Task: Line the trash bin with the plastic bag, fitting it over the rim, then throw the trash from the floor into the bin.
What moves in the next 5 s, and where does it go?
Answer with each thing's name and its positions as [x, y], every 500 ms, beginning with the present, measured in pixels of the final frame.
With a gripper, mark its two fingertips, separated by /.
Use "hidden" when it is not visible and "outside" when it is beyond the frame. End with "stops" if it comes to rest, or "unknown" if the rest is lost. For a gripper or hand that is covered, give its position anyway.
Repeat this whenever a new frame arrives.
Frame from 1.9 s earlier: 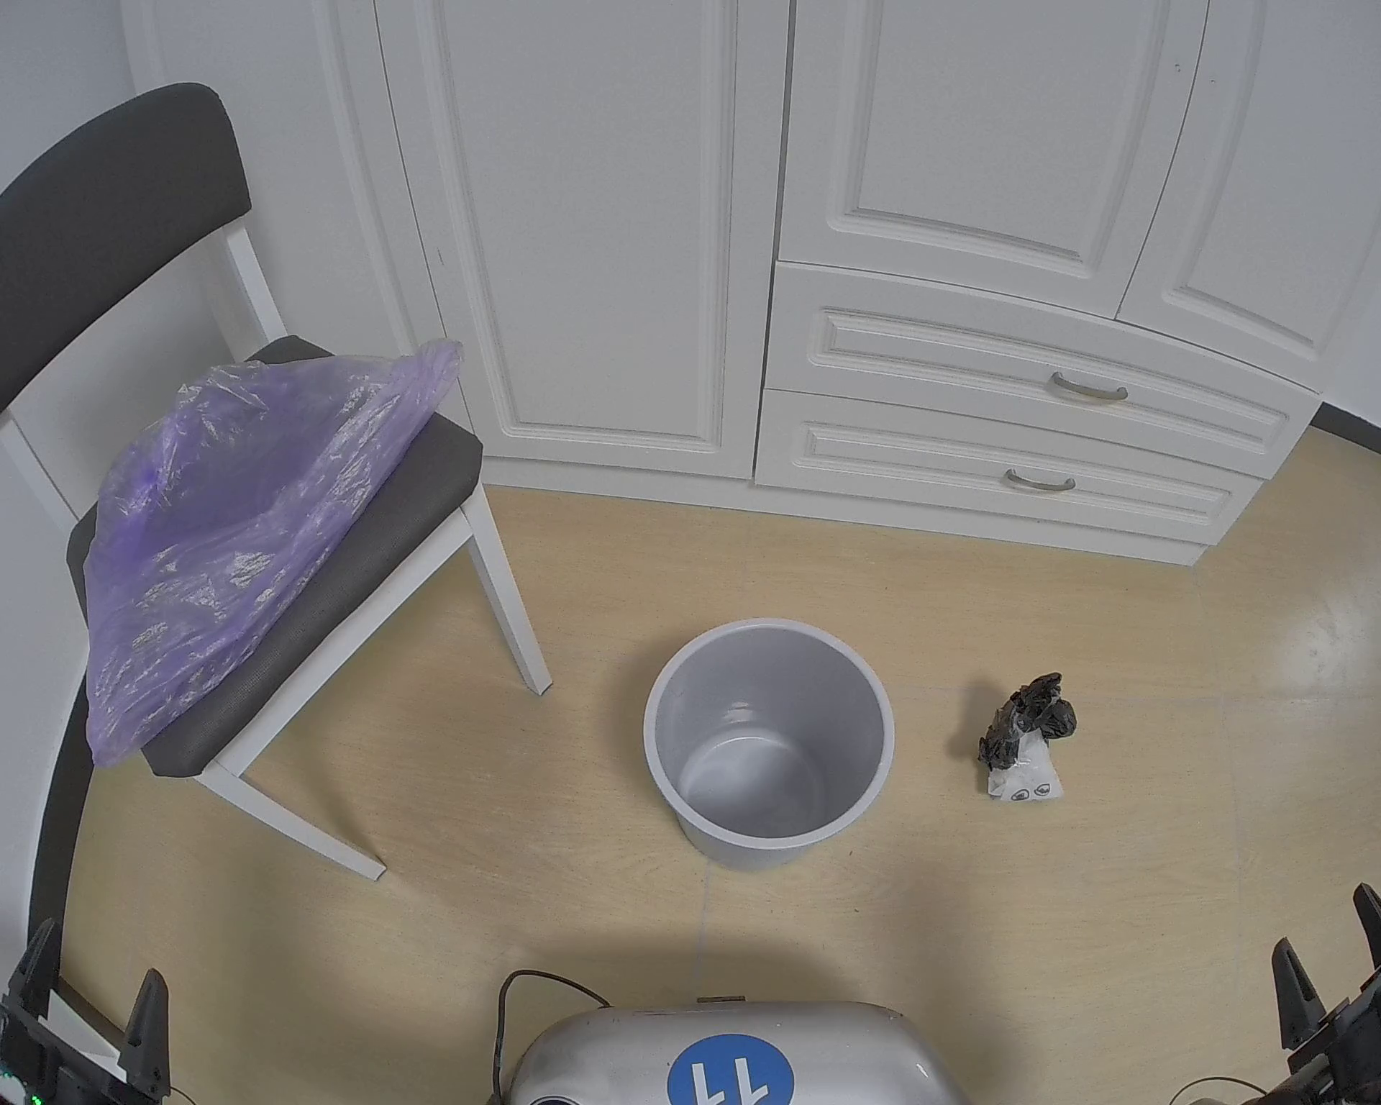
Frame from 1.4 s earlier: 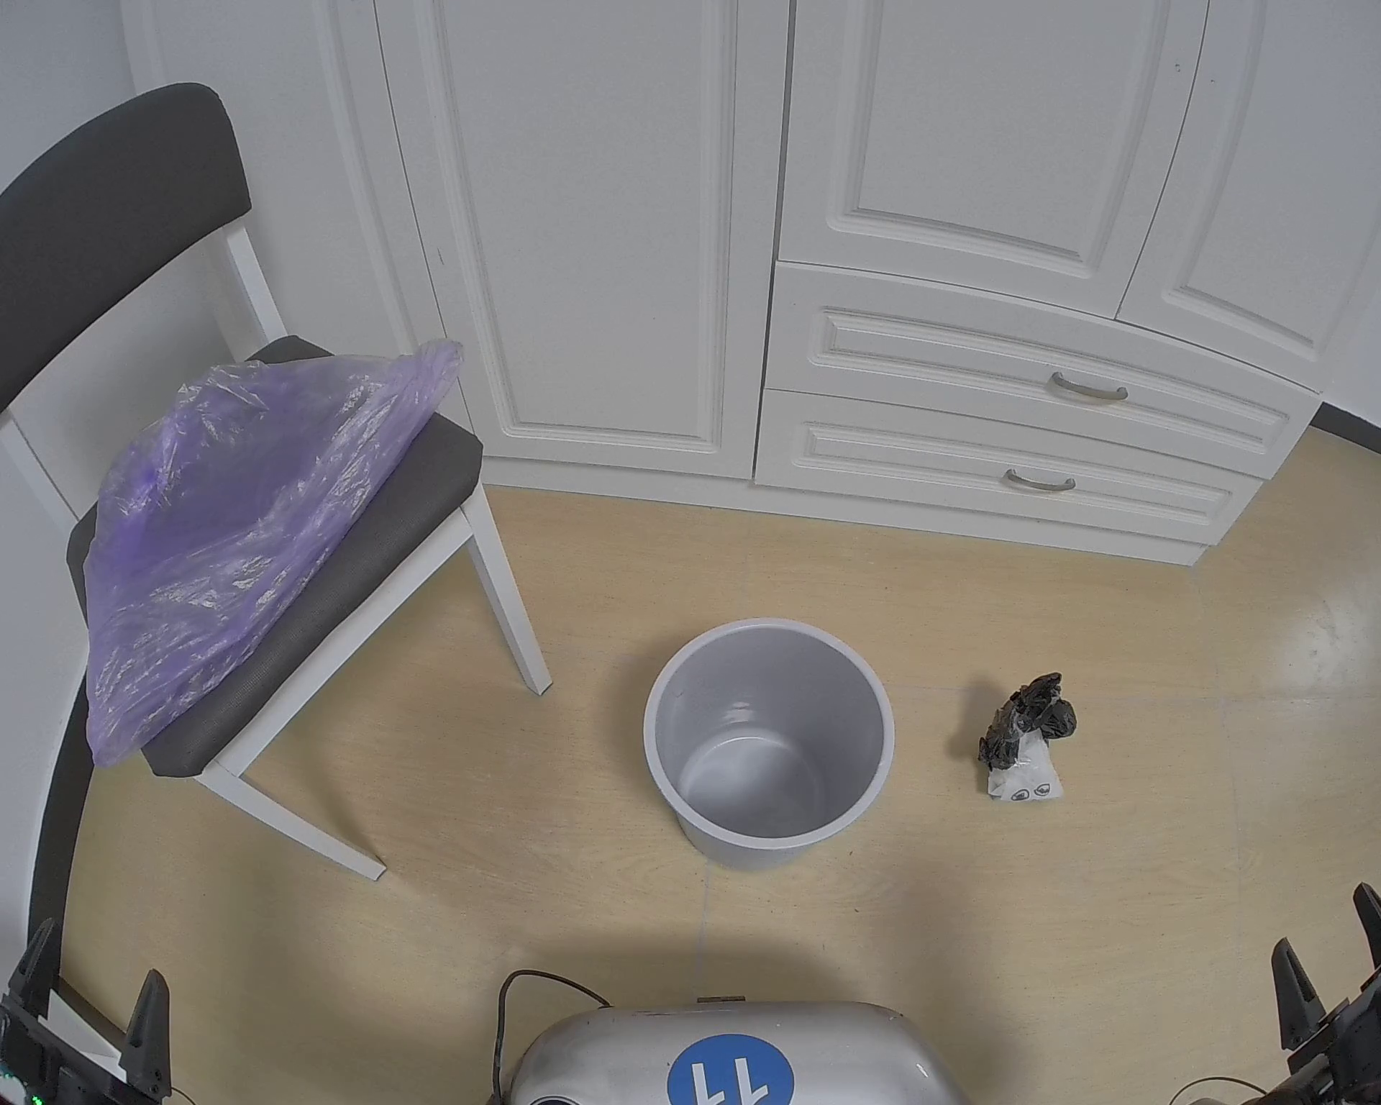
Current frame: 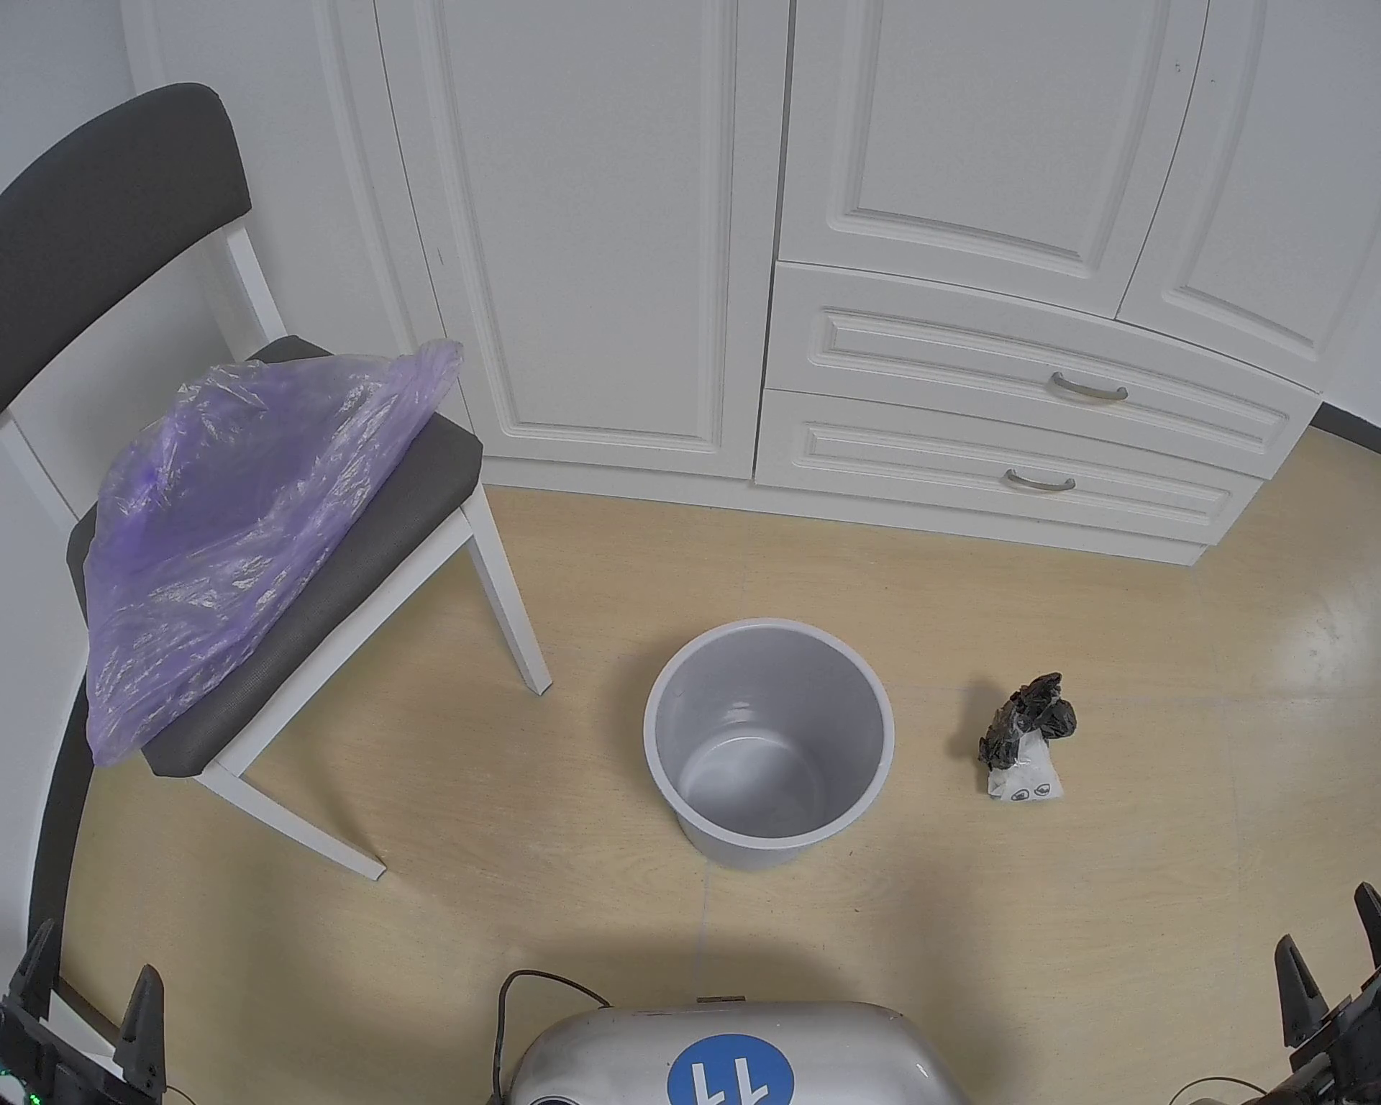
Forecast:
purple plastic bag: [239, 520] [239, 520] [239, 520] [239, 520] [239, 518] [236, 504] [232, 489] [231, 494] [230, 493] [230, 489] [242, 476]
robot's left gripper: [56, 926]/[150, 968] outside/[85, 915] outside/[80, 786] [13, 699]/[116, 745] [49, 661]/[145, 705] [56, 676]/[149, 716] [5, 623]/[94, 643] outside/[82, 662] [14, 693]/[96, 687] outside/[72, 649] [43, 644]/[109, 616]
robot's right gripper: [1285, 941]/[1358, 891] [1336, 895]/outside [1352, 640]/outside [1238, 492]/[1313, 524] [1210, 493]/[1288, 525] [1214, 487]/[1291, 521] [1221, 469]/[1295, 510] [1232, 439]/[1300, 488] [1232, 441]/[1299, 489] [1221, 449]/[1290, 494] [1224, 450]/[1291, 495]

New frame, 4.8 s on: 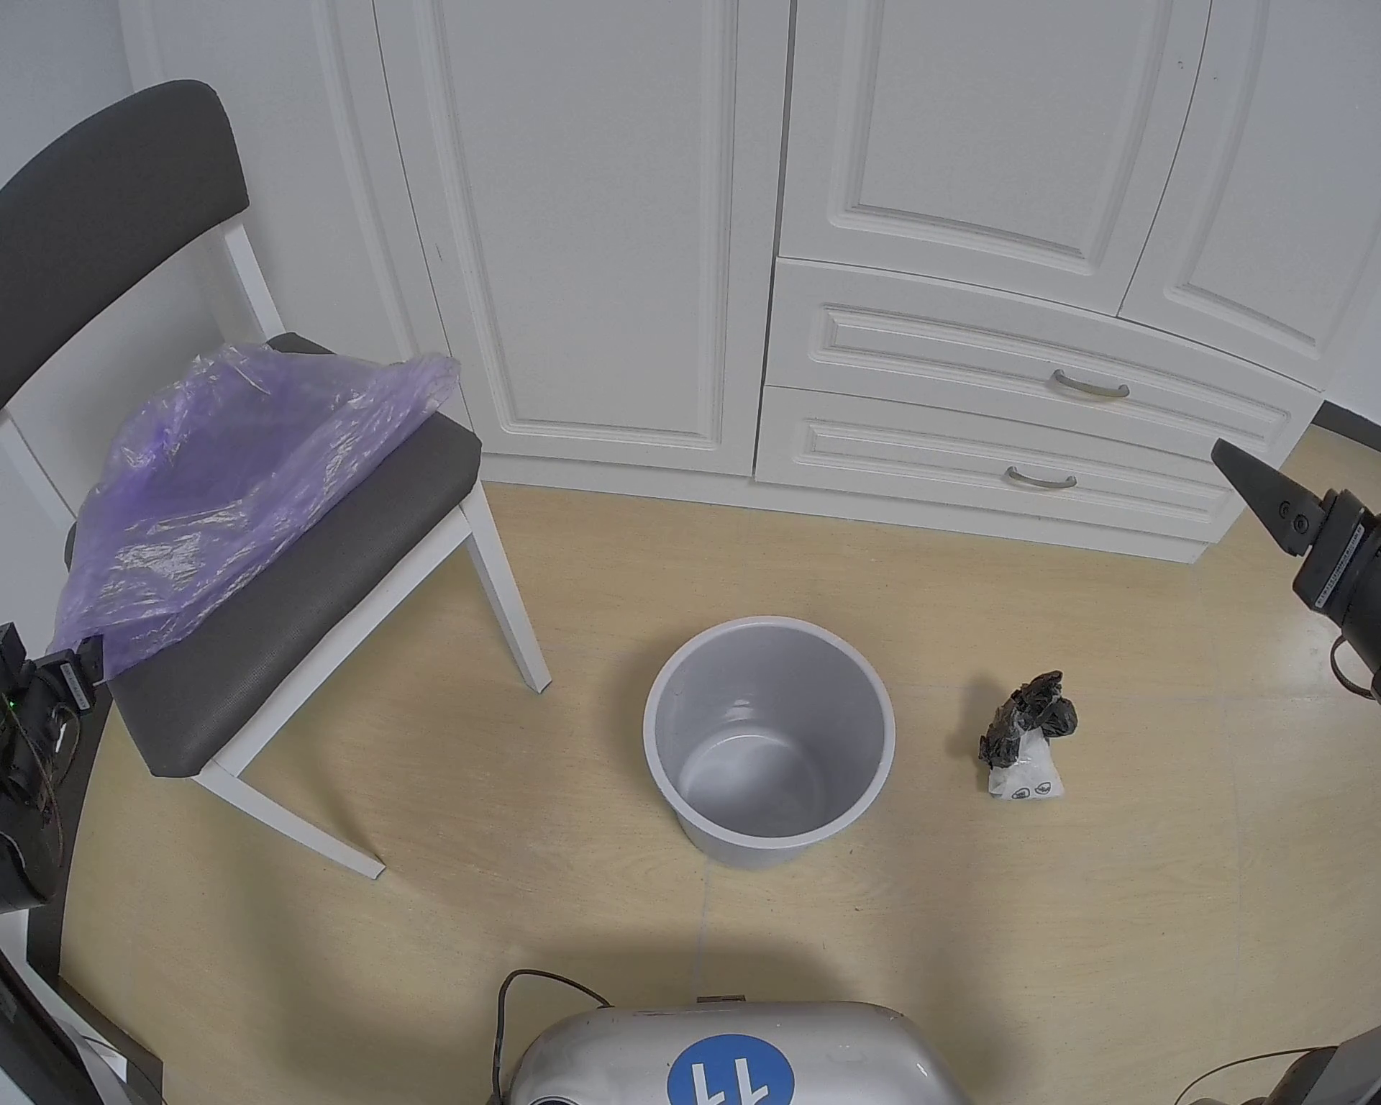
purple plastic bag: [233, 483] [250, 469] [248, 474] [247, 481] [252, 481] [285, 489] [325, 549] [313, 596] [300, 639] [292, 650] [285, 654]
robot's left gripper: [23, 652]/[93, 626] [42, 642]/[108, 613] [67, 622]/[74, 619] [68, 618]/[72, 616] [82, 532]/[86, 532] [142, 520]/[147, 520] [168, 513]/[173, 515] [163, 506]/[167, 508] [194, 408]/[198, 409] [225, 385]/[230, 385] [232, 383]/[238, 383]
robot's right gripper: [1222, 450]/[1290, 496] [1226, 448]/[1293, 493] [1223, 457]/[1291, 501] [1219, 497]/[1294, 507] [1197, 536]/[1276, 512] [1142, 571]/[1226, 536] [1051, 645]/[1148, 599] [941, 765]/[1055, 699] [827, 852]/[955, 780] [671, 950]/[806, 869] [539, 1064]/[669, 985]

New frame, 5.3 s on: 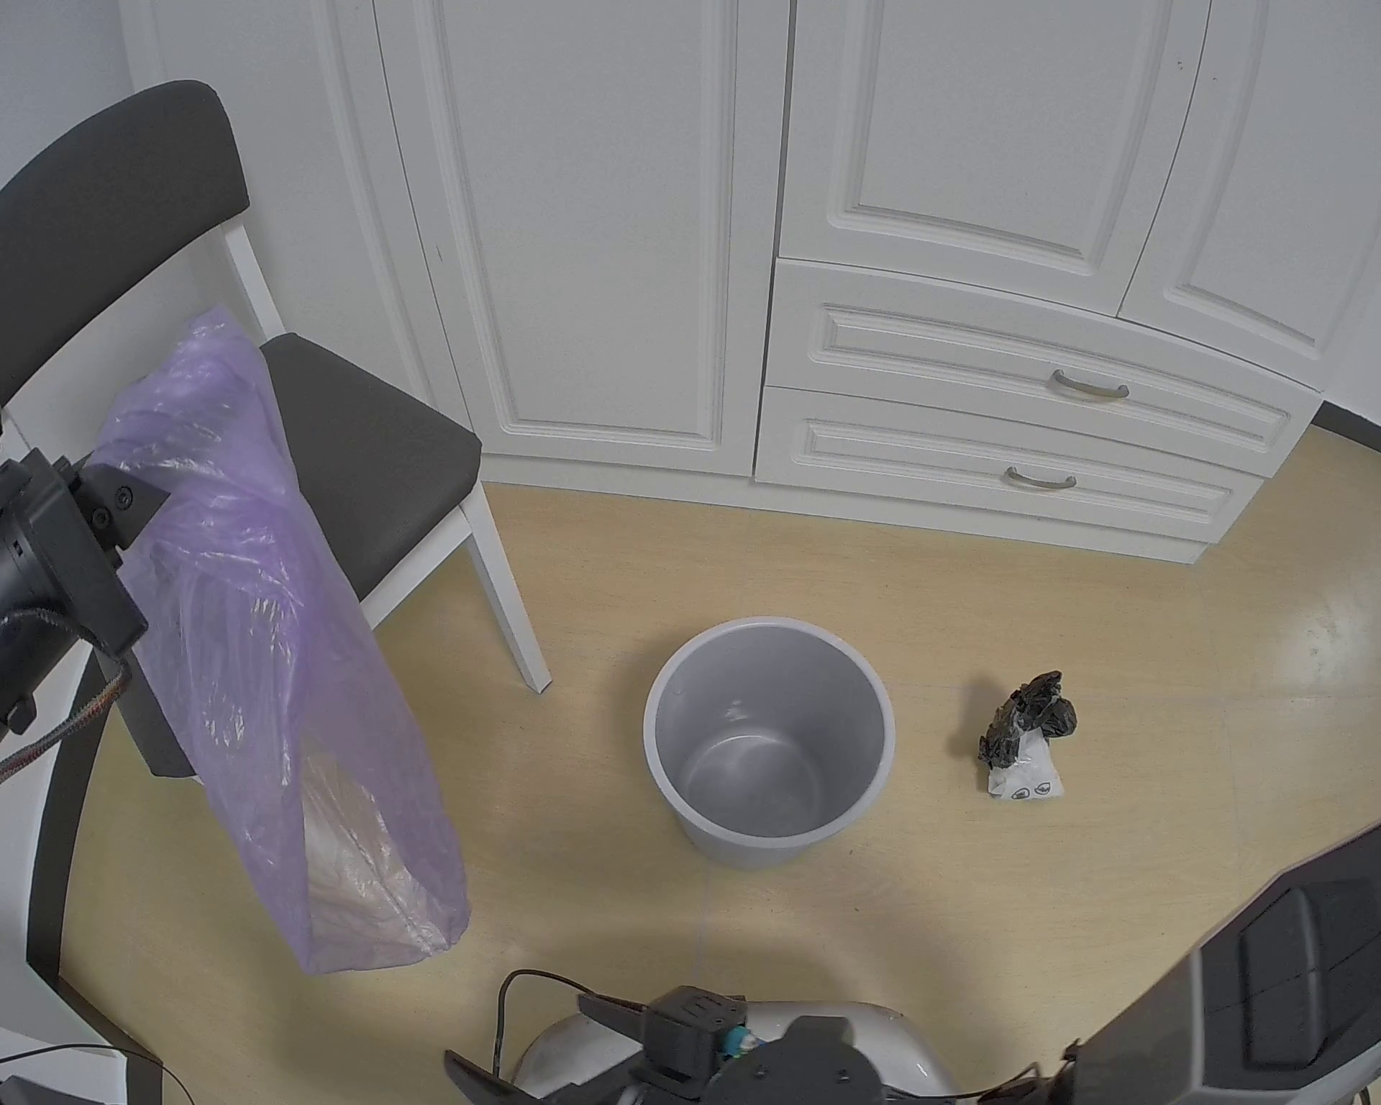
purple plastic bag: [280, 656] [293, 643] [314, 649] [319, 626] [321, 615] [321, 604] [334, 564] [326, 558] [321, 562] [317, 566] [313, 572]
robot's left gripper: [233, 385]/[238, 385] [222, 366]/[228, 366] [216, 359]/[221, 359] [193, 325]/[198, 324] [179, 318]/[184, 317] [170, 312]/[175, 311] stops
robot's right gripper: [458, 1062]/[585, 1006] [423, 955]/[548, 946] [448, 859]/[566, 871] [463, 860]/[578, 873] [479, 858]/[597, 870] [521, 810]/[642, 821] [576, 739]/[686, 764] [540, 761]/[645, 789] [530, 779]/[633, 804] [532, 789]/[632, 813] [531, 782]/[621, 803]

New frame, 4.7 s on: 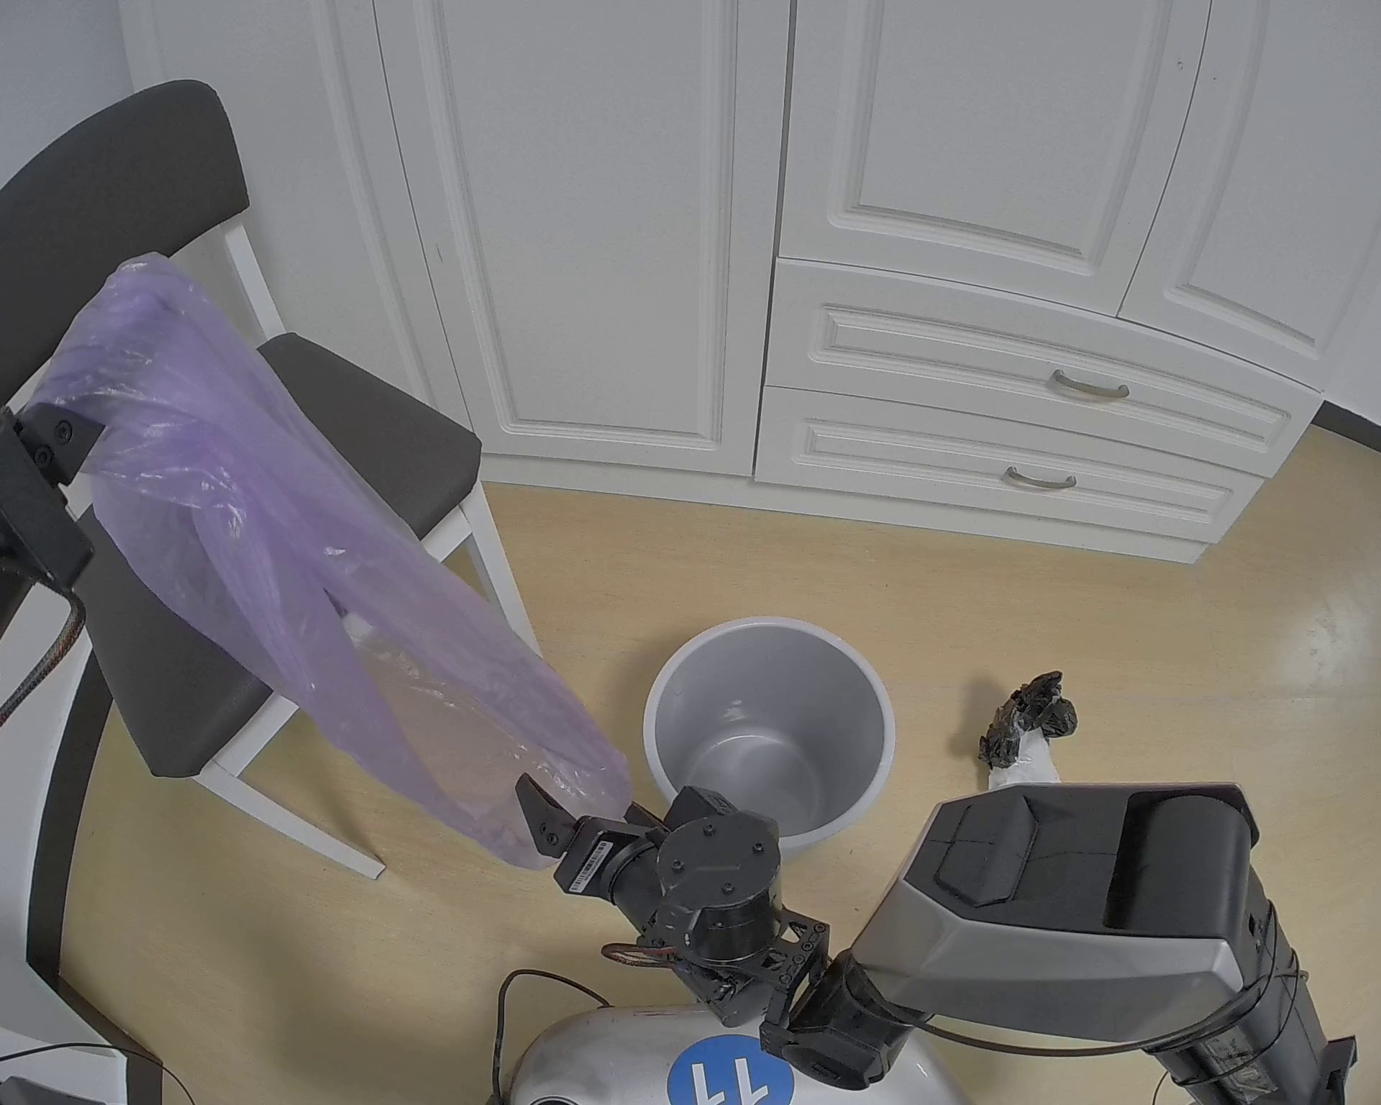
purple plastic bag: [315, 568] [316, 575] [350, 591] [504, 630] [729, 664] [752, 635] [735, 611] [728, 651] [754, 677] [818, 709] [799, 710]
robot's left gripper: [163, 310]/[168, 308] [164, 310]/[169, 308] [172, 315]/[177, 313] [252, 382]/[258, 382] [439, 544]/[447, 546] [409, 563]/[416, 564] [366, 549]/[373, 551] [358, 550]/[365, 551] [463, 565]/[472, 569] [676, 566]/[686, 570] [685, 522]/[693, 523]
robot's right gripper: [526, 782]/[625, 806] [564, 787]/[586, 793] [588, 761]/[594, 762] [772, 682]/[778, 680] [1020, 590]/[1026, 586] [1105, 593]/[1111, 589] [1129, 624]/[1135, 620] [1138, 635]/[1143, 630] [1082, 590]/[1088, 585] [977, 671]/[983, 664] [858, 676]/[864, 672]

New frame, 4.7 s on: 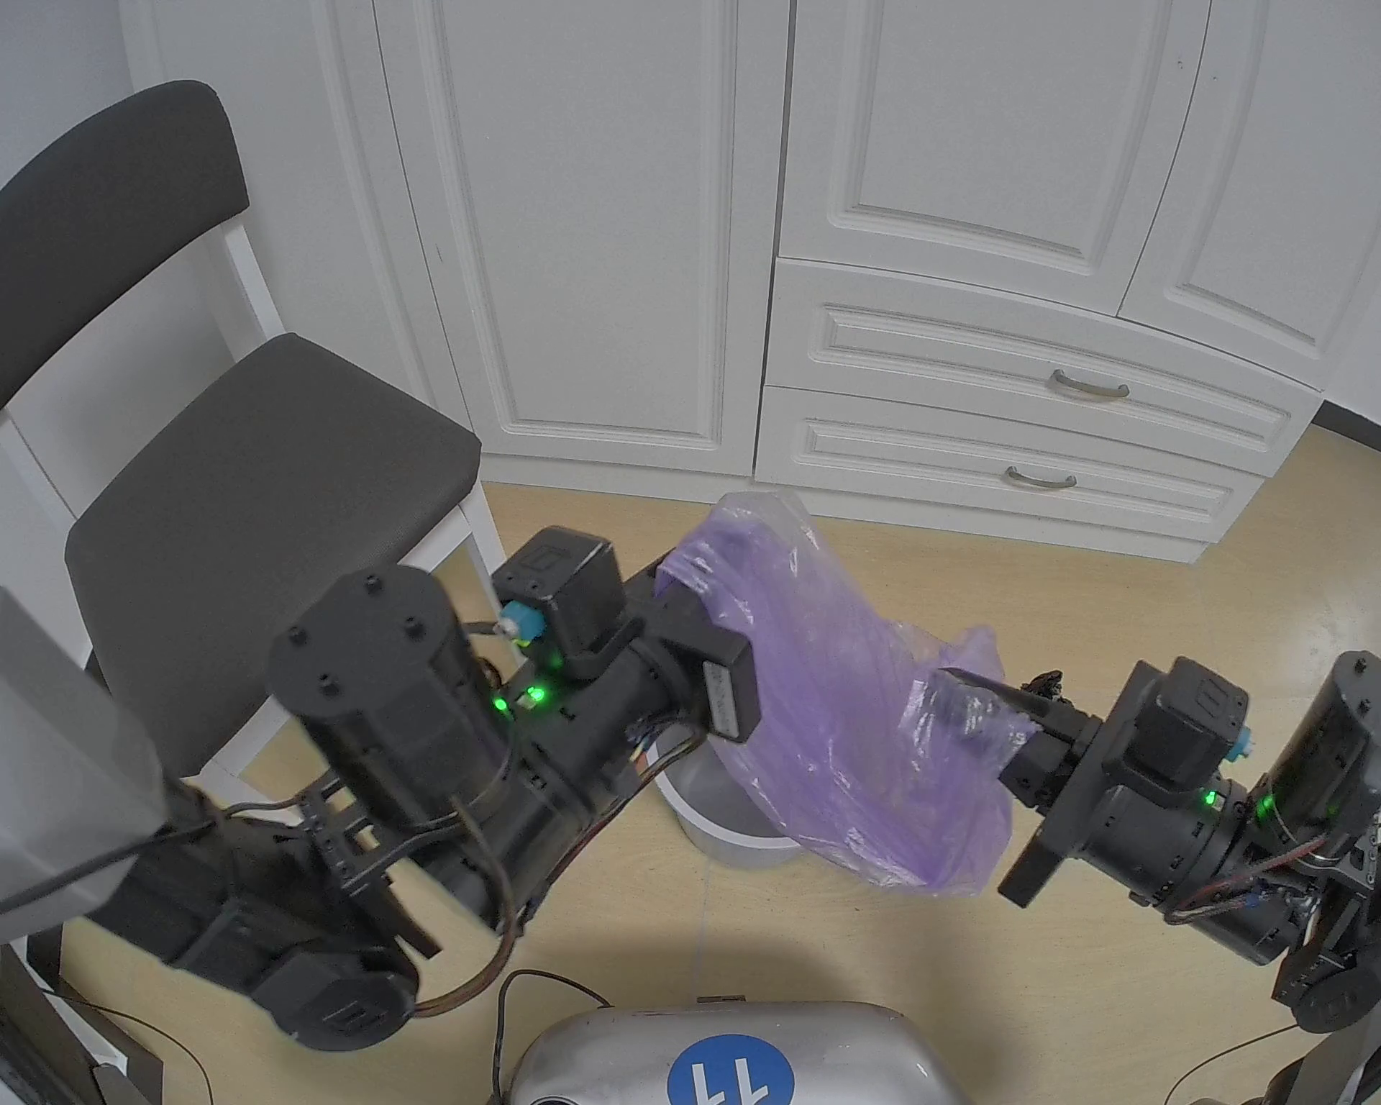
purple plastic bag: [846, 721] [768, 704] [768, 714] [770, 730] [786, 741] [788, 742] [781, 738] [774, 733] [773, 725] [776, 718] [779, 729]
robot's left gripper: [724, 534]/[734, 536] [670, 526]/[677, 527] [697, 553]/[705, 554] [716, 592]/[723, 593] [761, 640]/[767, 640] [726, 633]/[732, 633] [686, 633]/[691, 632] [620, 627]/[626, 627] [562, 639]/[568, 639] [541, 654]/[547, 655] [539, 669]/[544, 670]
robot's right gripper: [932, 691]/[938, 684] [843, 661]/[849, 658] [837, 679]/[842, 677] [829, 701]/[834, 700] [868, 701]/[872, 700] [877, 693]/[881, 692] [881, 688]/[885, 686] [916, 653]/[919, 652] [976, 668]/[980, 666] [1010, 694]/[1014, 692] [1008, 714]/[1012, 712]

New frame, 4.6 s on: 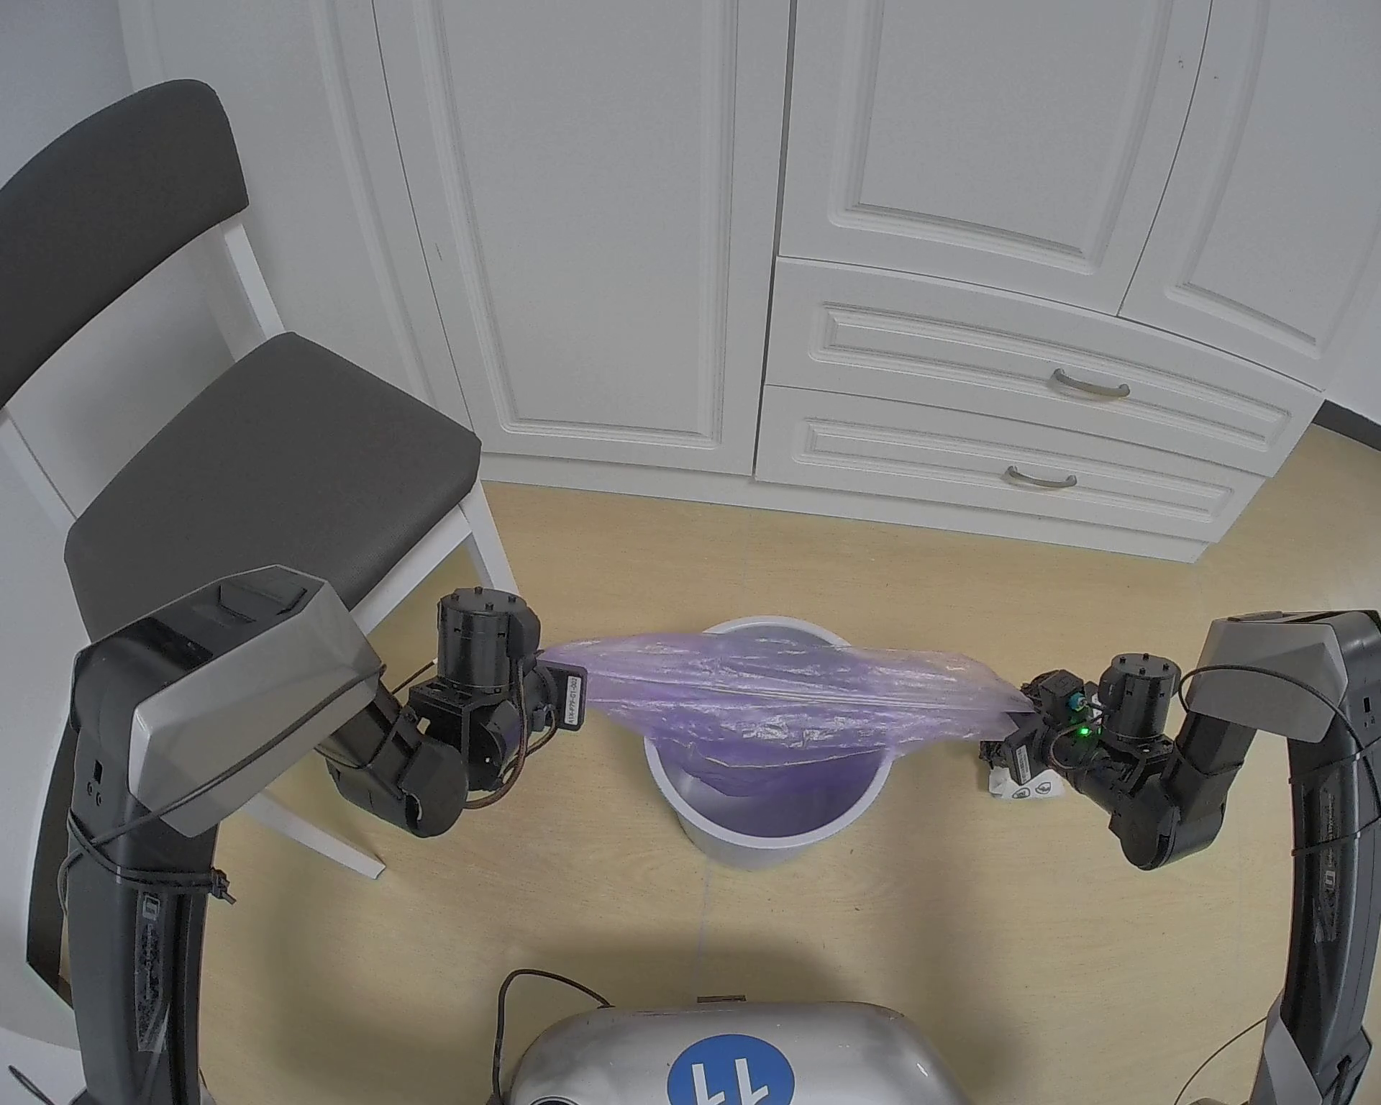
purple plastic bag: [777, 716] [779, 733] [782, 749] [785, 760] [790, 708] [790, 751] [794, 768] [791, 771] [788, 762] [788, 751] [796, 763]
robot's left gripper: [540, 655]/[545, 656] [539, 678]/[545, 679] [527, 727]/[533, 729] [535, 751]/[540, 754] [563, 662]/[569, 663] [549, 732]/[554, 735] [537, 765]/[542, 768] [556, 771]/[561, 774] [562, 752]/[567, 754] [516, 725]/[522, 728] [510, 778]/[515, 781]
robot's right gripper: [1012, 703]/[1016, 700] [1011, 716]/[1014, 714] [1033, 751]/[1037, 748] [1044, 757]/[1047, 753] [1041, 654]/[1046, 651] [1046, 742]/[1050, 739] [1074, 786]/[1077, 783] [1047, 788]/[1051, 785] [1054, 758]/[1058, 755] [1092, 728]/[1096, 725] [1110, 757]/[1114, 753]

